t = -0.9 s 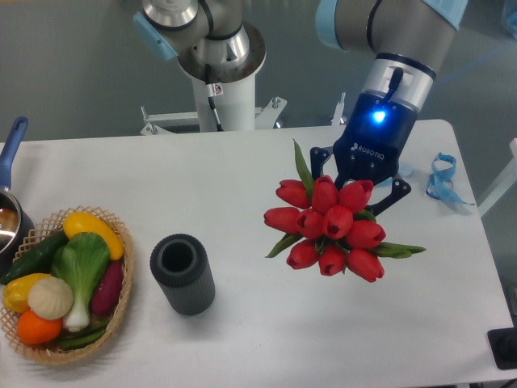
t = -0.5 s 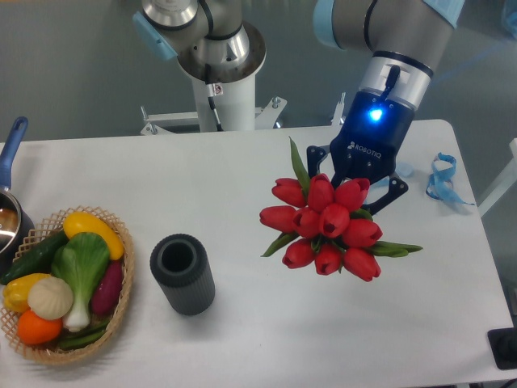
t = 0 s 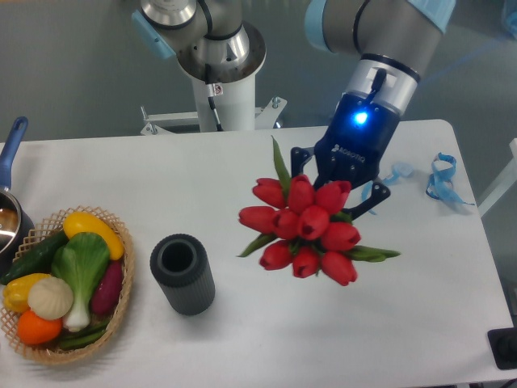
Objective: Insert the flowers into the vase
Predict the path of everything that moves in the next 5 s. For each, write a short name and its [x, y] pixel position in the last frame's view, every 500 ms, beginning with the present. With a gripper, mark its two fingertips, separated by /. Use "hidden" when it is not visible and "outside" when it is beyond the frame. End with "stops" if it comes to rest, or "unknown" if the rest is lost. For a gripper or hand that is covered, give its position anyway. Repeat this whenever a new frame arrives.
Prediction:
red tulip bouquet: [308, 226] [204, 209] [134, 194] [102, 194] [120, 204] [137, 214] [152, 227] [165, 241] [167, 248] [175, 255] [176, 251]
gripper: [321, 237]/[312, 233] [217, 238]/[209, 230] [129, 223]/[124, 215] [109, 222]/[104, 214] [124, 232]/[120, 224] [141, 236]/[136, 228] [157, 252]/[152, 244] [167, 258]/[162, 250] [175, 271]/[158, 243] [194, 281]/[164, 235] [224, 281]/[192, 241]

